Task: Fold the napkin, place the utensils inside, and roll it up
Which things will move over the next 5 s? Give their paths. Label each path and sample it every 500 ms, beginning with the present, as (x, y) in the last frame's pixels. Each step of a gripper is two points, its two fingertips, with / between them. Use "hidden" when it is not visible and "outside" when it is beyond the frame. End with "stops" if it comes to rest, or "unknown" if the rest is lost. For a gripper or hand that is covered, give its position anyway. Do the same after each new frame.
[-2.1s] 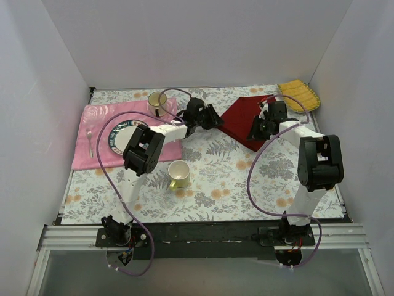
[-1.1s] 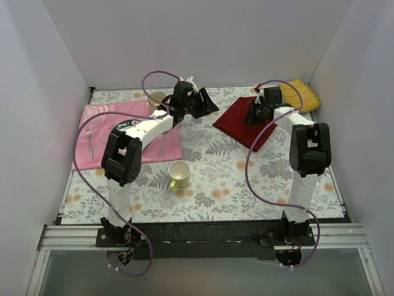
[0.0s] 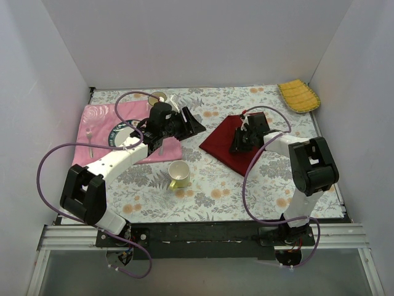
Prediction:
robot's left gripper: (198, 133)/(205, 129) (198, 136)/(205, 132) (199, 134)/(207, 128) (195, 132)/(203, 125) (193, 131)/(201, 123) (190, 132)/(199, 124) (192, 137)/(200, 130) (196, 146)/(203, 137) (199, 159)/(206, 149) (204, 157)/(210, 148) (203, 155)/(211, 145)
robot's right gripper: (230, 150)/(233, 150) (229, 140)/(239, 140) (220, 167)/(231, 153) (223, 171)/(230, 161) (226, 170)/(234, 160) (224, 167)/(231, 160) (223, 163)/(227, 159) (221, 161)/(224, 159) (217, 161)/(220, 159) stops

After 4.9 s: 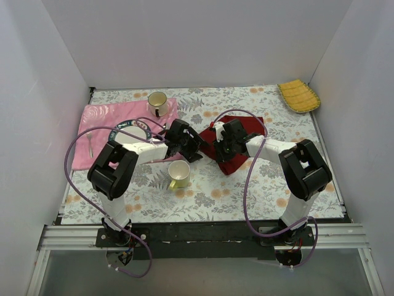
robot's left gripper: (203, 156)/(210, 146) (206, 157)/(213, 147) (209, 154)/(211, 150) (210, 155)/(210, 155) (210, 156)/(210, 156) (210, 155)/(210, 155) (209, 155)/(209, 155) (206, 149)/(210, 144) (200, 144)/(205, 136) (197, 135)/(200, 130) (206, 145)/(207, 144)
robot's right gripper: (217, 161)/(219, 159) (217, 161)/(219, 159) (217, 161)/(219, 159) (214, 169)/(223, 161) (214, 170)/(224, 159) (214, 164)/(221, 156) (215, 162)/(219, 158) (215, 158)/(216, 157) (212, 155)/(213, 155) stops

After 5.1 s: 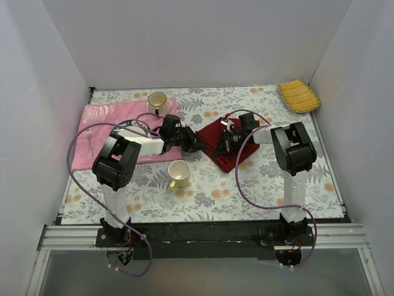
robot's right gripper: (213, 156)/(213, 157) (213, 157)/(213, 157) (214, 157)/(214, 157) (214, 151)/(223, 150) (224, 158)/(236, 152) (226, 158)/(238, 153) (220, 159)/(232, 152) (227, 158)/(235, 153) (230, 159)/(238, 155) (215, 155)/(222, 147) (214, 159)/(220, 153)

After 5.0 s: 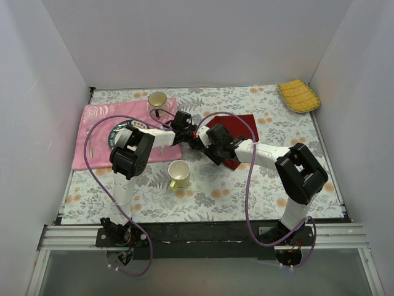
robot's left gripper: (213, 148)/(213, 148) (213, 148)/(213, 148) (213, 146)/(213, 146) (202, 135)/(206, 131) (199, 141)/(206, 134) (201, 152)/(207, 146) (205, 150)/(208, 147) (206, 150)/(206, 149) stops
robot's right gripper: (214, 159)/(220, 152) (215, 158)/(220, 152) (217, 155)/(217, 154) (213, 154)/(214, 154) (212, 155)/(212, 155) (212, 156)/(213, 156) (212, 156)/(213, 157) (212, 156)/(214, 156) (211, 158)/(221, 152) (208, 161)/(218, 152) (211, 157)/(214, 154)

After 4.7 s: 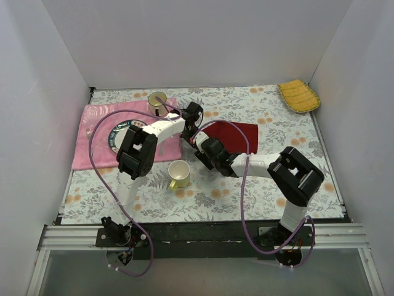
dark red napkin: (229, 144) (229, 144) (228, 143) (226, 143) (228, 146) (229, 148) stops
robot's left gripper: (205, 151)/(206, 150) (205, 151)/(206, 150) (196, 150)/(203, 144) (198, 143)/(205, 138) (203, 155)/(211, 147) (203, 154)/(208, 149) (206, 152)/(209, 149) (207, 157)/(209, 155) (206, 156)/(207, 155) (200, 155)/(206, 149) (204, 147)/(212, 141)
robot's right gripper: (209, 159)/(217, 151) (212, 156)/(212, 156) (211, 154)/(211, 154) (211, 154)/(212, 153) (213, 158)/(213, 158) (213, 160)/(213, 160) (213, 160)/(214, 160) (209, 162)/(219, 157) (209, 165)/(217, 160) stops

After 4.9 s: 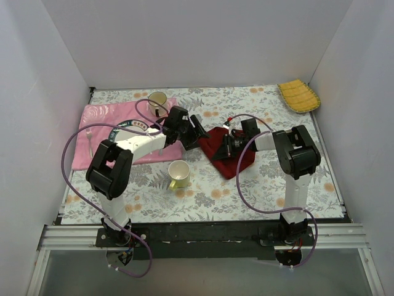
robot's left gripper: (201, 145)/(210, 138) (214, 148)/(214, 147) (216, 151)/(216, 151) (217, 151)/(217, 151) (218, 151)/(218, 151) (217, 151)/(217, 151) (211, 147)/(212, 146) (207, 135)/(208, 134) (216, 148)/(217, 148) stops
robot's right gripper: (213, 160)/(213, 160) (214, 160)/(215, 160) (215, 160)/(215, 160) (217, 157)/(222, 158) (214, 159)/(225, 150) (217, 162)/(223, 155) (216, 159)/(219, 157) (217, 157)/(219, 157) (216, 160)/(218, 160) (217, 159)/(221, 159) (214, 162)/(227, 154)

